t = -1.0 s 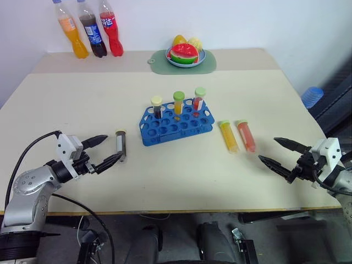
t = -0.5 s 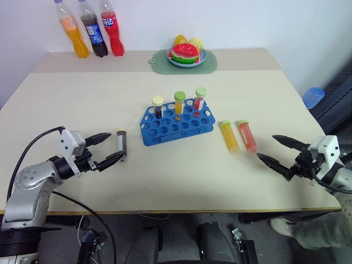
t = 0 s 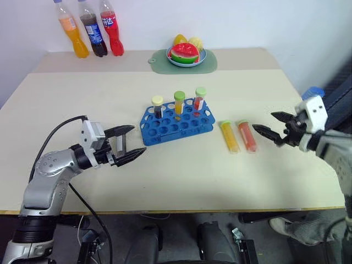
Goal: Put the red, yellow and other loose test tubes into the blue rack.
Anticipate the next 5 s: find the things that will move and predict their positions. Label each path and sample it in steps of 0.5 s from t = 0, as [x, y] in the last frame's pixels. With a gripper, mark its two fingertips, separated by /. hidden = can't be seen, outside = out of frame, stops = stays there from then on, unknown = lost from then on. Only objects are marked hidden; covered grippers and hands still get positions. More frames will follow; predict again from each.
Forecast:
red test tube with green cap: [247, 136] [247, 136] [253, 135] [233, 117] [197, 103] [194, 104] [199, 107] [201, 111] [203, 115] stops
left gripper: [135, 127]/[147, 148] [147, 130]/[158, 151] [146, 140]/[159, 160] [144, 134]/[157, 154] [142, 132]/[156, 151] [139, 133]/[153, 152] [139, 131]/[154, 151] [141, 131]/[156, 151] [145, 132]/[159, 151] [148, 135]/[162, 155] [152, 139]/[164, 160]
right gripper: [271, 113]/[252, 125] [244, 120]/[240, 124] [249, 125]/[243, 132] [234, 108]/[224, 117] [201, 94]/[189, 99] [199, 95]/[186, 100] [203, 98]/[191, 104] [212, 104]/[200, 113] [227, 112]/[212, 125] [231, 119]/[221, 131] [230, 124]/[224, 136]

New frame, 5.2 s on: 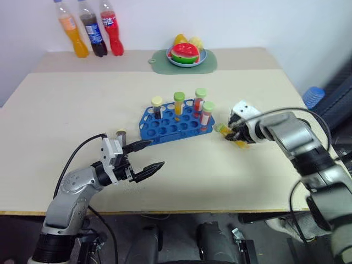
yellow test tube with green cap: [232, 136] [200, 127] [177, 113] [179, 115] [181, 121] [183, 120] stops
dark test tube with cream cap: [122, 145] [121, 145] [117, 146] [117, 147] [118, 146] [121, 145] [120, 148] [122, 144] [156, 114] [168, 117] [163, 125]
left gripper: [153, 141]/[164, 162] [147, 139]/[158, 158] [139, 137]/[153, 154] [126, 134]/[143, 147] [109, 129]/[130, 135] [115, 133]/[126, 136] [124, 136]/[127, 141] [126, 134]/[131, 137] [155, 104]/[167, 109] [164, 110]/[177, 117] [157, 121]/[182, 133]
right gripper: [229, 126]/[225, 137] [202, 120]/[192, 129] [182, 106]/[170, 111] [184, 106]/[169, 115] [186, 109]/[167, 125] [195, 126]/[187, 151] [199, 131]/[194, 159] [203, 131]/[196, 157] [208, 128]/[200, 152] [215, 126]/[206, 150] [216, 127]/[207, 150]

